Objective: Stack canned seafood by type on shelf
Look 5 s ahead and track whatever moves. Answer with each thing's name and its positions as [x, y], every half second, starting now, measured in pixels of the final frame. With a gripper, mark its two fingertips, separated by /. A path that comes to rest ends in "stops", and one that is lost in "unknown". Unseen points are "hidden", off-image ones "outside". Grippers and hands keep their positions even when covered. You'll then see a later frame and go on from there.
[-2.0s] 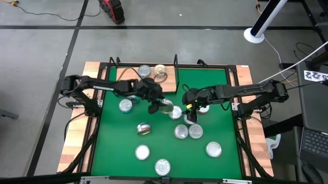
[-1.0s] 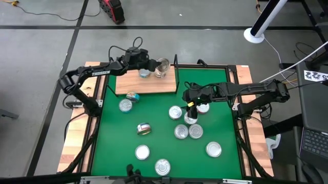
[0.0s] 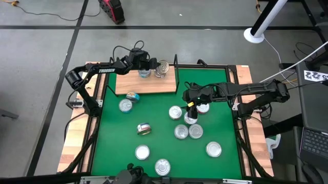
robot's left gripper: [157, 65]/[161, 64] [157, 67]/[160, 66] [156, 66]/[159, 65] [155, 66]/[159, 65] [155, 66]/[159, 64] [153, 66]/[159, 65] [153, 59]/[158, 61] [145, 73]/[146, 80] [135, 87]/[135, 95] [132, 91]/[132, 99] [132, 92]/[132, 100]

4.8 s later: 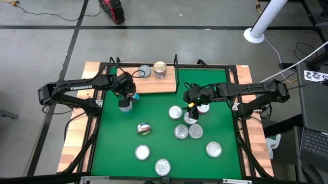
teal-labelled can: [133, 97] [133, 97] [134, 98] [142, 91] [145, 74] [147, 68] [146, 68] stops
robot's left gripper: [133, 91]/[132, 99] [132, 92]/[132, 99] [133, 93]/[133, 97] [139, 86]/[140, 89] [138, 71]/[141, 72] [141, 68]/[144, 68] [140, 68]/[143, 67] [140, 66]/[143, 65] [139, 67]/[141, 66] stops
robot's right gripper: [182, 109]/[183, 100] [190, 110]/[190, 100] [186, 113]/[186, 104] [183, 113]/[183, 105] stops

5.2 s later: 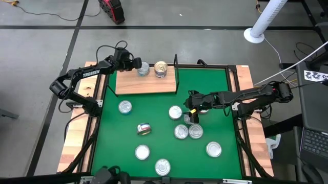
robot's left gripper: [137, 66]/[142, 65] [141, 64]/[145, 64] [154, 72]/[156, 77] [165, 100]/[164, 107] [175, 112]/[172, 119] [173, 114]/[169, 119] [171, 113]/[169, 117] [171, 114]/[170, 116] [173, 114]/[173, 114] [174, 112]/[174, 112] [176, 113]/[176, 113]

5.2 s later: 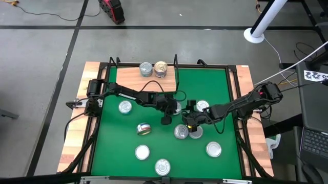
robot's left gripper: [176, 112]/[176, 112] [178, 112]/[178, 112] [180, 112]/[180, 112] [180, 113]/[180, 113] [180, 113]/[180, 115] [181, 110]/[179, 117] [179, 109]/[176, 115] [178, 110]/[176, 114] [171, 105]/[170, 109] [147, 86]/[147, 91] [133, 79]/[133, 83]
robot's right gripper: [182, 118]/[182, 110] [182, 117]/[182, 109] [182, 115]/[182, 107] [181, 117]/[181, 110] [181, 117]/[180, 112] [180, 117]/[181, 112] [180, 117]/[181, 112] [180, 117]/[181, 112] [178, 117]/[180, 108] [184, 111]/[186, 101] [185, 111]/[187, 101]

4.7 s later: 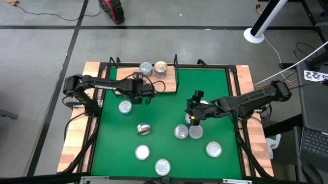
robot's left gripper: [139, 82]/[139, 87] [132, 76]/[132, 81] [132, 74]/[133, 78] [132, 73]/[133, 78] [133, 72]/[133, 80] [136, 73]/[136, 80] [137, 77]/[138, 85] [131, 91]/[133, 99] [128, 105]/[131, 113] [124, 109]/[127, 115] [125, 108]/[127, 112]
robot's right gripper: [185, 111]/[186, 101] [185, 111]/[187, 101] [185, 111]/[186, 101] [185, 111]/[186, 101] [185, 111]/[186, 101] [185, 112]/[186, 102] [185, 112]/[186, 102] [185, 113]/[186, 103] [185, 117]/[185, 107] [183, 118]/[183, 108] [180, 119]/[180, 109]

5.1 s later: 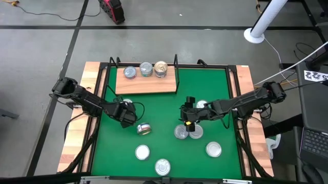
blue can with silver lid: [127, 105] [130, 105] [134, 105] [139, 105] [144, 106] [150, 108] [153, 111] stops
robot's left gripper: [126, 108]/[127, 112] [132, 110]/[132, 110] [137, 112]/[137, 112] [142, 109]/[142, 109] [147, 109]/[147, 109] [151, 110]/[151, 110] [154, 112]/[154, 112] [155, 115]/[155, 115] [155, 113]/[155, 114] [155, 107]/[155, 114] [156, 106]/[155, 114]
robot's right gripper: [179, 119]/[179, 109] [173, 121]/[173, 111] [169, 122]/[168, 113] [167, 123]/[165, 114] [163, 115]/[162, 106] [158, 116]/[157, 107] [158, 115]/[156, 107] [158, 118]/[156, 109] [157, 115]/[156, 111] [158, 116]/[158, 111] [157, 114]/[158, 109]

